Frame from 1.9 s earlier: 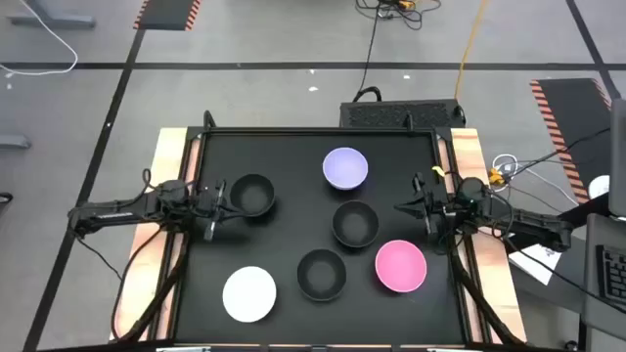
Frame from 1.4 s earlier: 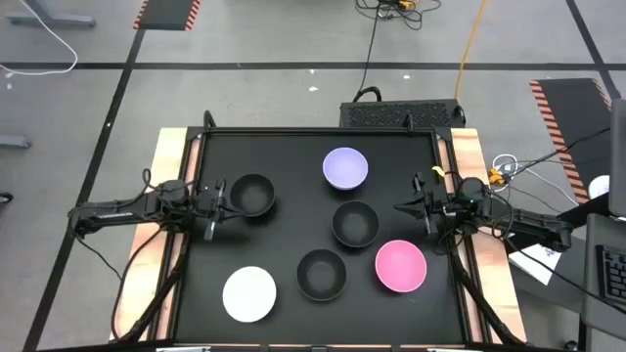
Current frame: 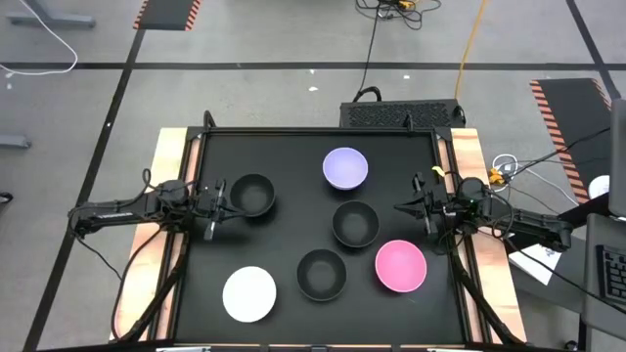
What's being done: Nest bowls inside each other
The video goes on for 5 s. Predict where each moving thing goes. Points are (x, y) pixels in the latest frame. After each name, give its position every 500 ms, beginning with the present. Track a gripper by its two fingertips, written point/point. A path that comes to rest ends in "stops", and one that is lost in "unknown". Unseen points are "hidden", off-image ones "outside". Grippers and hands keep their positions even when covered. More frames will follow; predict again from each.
left gripper: (246, 212)/(246, 214) (246, 212)/(246, 214) (246, 212)/(246, 214) (246, 212)/(246, 214) (246, 212)/(246, 214) (246, 212)/(246, 214) (246, 212)/(246, 214) (245, 210)/(245, 212) (243, 208)/(243, 210) (239, 203)/(239, 205) (239, 193)/(239, 197)
right gripper: (394, 205)/(394, 207) (394, 205)/(394, 207) (394, 205)/(394, 207) (394, 205)/(394, 207) (394, 205)/(394, 207) (394, 205)/(394, 207) (394, 205)/(394, 207) (394, 205)/(394, 207) (395, 205)/(395, 207) (397, 202)/(397, 204) (395, 175)/(393, 181)

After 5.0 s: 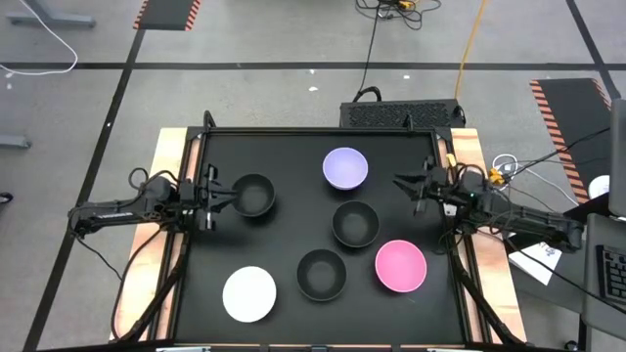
left gripper: (239, 193)/(239, 197) (237, 182)/(237, 201) (236, 181)/(236, 206) stops
right gripper: (395, 175)/(393, 181) (385, 155)/(381, 168) (383, 145)/(376, 159) (376, 142)/(370, 155) (368, 145)/(363, 159) (363, 151)/(357, 165) (362, 153)/(357, 165) (361, 156)/(357, 164) (360, 160)/(357, 164) (358, 161)/(356, 165) (353, 152)/(352, 156)

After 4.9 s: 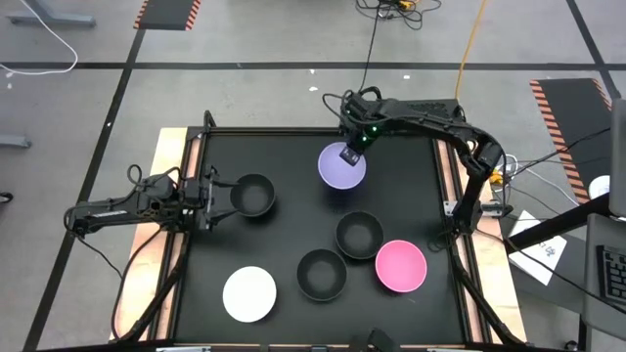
purple bowl: (341, 165) (349, 193) (353, 215) (360, 232) (352, 223) (344, 209) (344, 205) (344, 202) stops
black bowl: (359, 235) (359, 235) (359, 235) (359, 236) (352, 227) (344, 213) (344, 209) (344, 206) stops
right gripper: (352, 147)/(350, 152) (359, 171)/(357, 176) (361, 192)/(360, 197) (365, 208)/(364, 213) (359, 201)/(358, 206) (353, 189)/(352, 194) (353, 185)/(352, 190) (353, 181)/(352, 186) (352, 179)/(351, 184) (350, 180)/(348, 185) (348, 180)/(346, 186)

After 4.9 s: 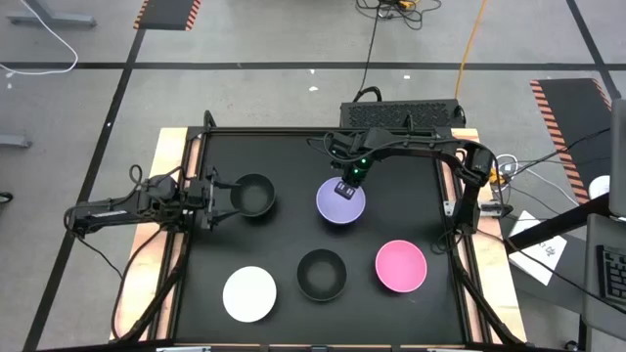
purple bowl: (340, 200) (340, 200) (340, 200) (337, 199) (334, 197) (335, 196) (335, 193) (332, 192) (329, 196) stops
black bowl: (340, 203) (340, 203) (340, 203) (337, 202) (334, 200) (335, 199) (335, 197) (332, 196) (329, 199) stops
right gripper: (348, 180)/(346, 186) (348, 179)/(345, 188) (348, 177)/(344, 189) (346, 176)/(341, 188) (342, 174)/(337, 185) (342, 172)/(337, 181) (343, 172)/(340, 179) (342, 174)/(340, 179) (339, 178)/(337, 182) (340, 179)/(336, 188) (340, 173)/(334, 186)

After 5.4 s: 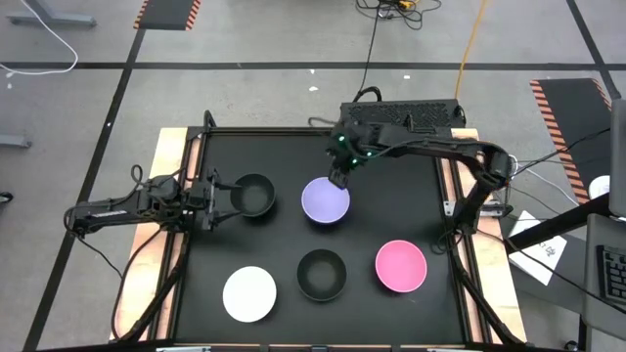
left gripper: (242, 187)/(242, 211) (241, 184)/(240, 210) (239, 183)/(239, 208) (239, 182)/(239, 207) (240, 181)/(241, 204) (240, 182)/(242, 205) (241, 182)/(243, 205) (242, 183)/(243, 206) (242, 184)/(244, 206) (248, 183)/(251, 205) (256, 184)/(260, 203)
right gripper: (340, 168)/(333, 183) (335, 164)/(334, 178) (357, 180)/(355, 194) (374, 183)/(373, 195) (379, 184)/(379, 195) (379, 184)/(379, 195) (383, 185)/(382, 196) (391, 184)/(390, 195) (394, 186)/(394, 198) stops

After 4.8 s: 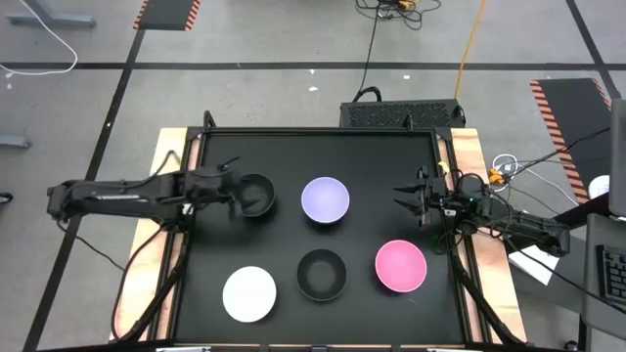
black bowl: (252, 196) (252, 196) (253, 196) (254, 199) (254, 199) (254, 199) (254, 197) (259, 191) (270, 186) (269, 183) (270, 201)
left gripper: (256, 183)/(260, 202) (255, 187)/(261, 204) (251, 192)/(257, 209) (249, 197)/(256, 213) (248, 198)/(256, 213) (248, 199)/(255, 214) (251, 203)/(255, 212) (260, 203)/(261, 207) (271, 201)/(272, 205) (269, 202)/(270, 206) (264, 221)/(264, 225)

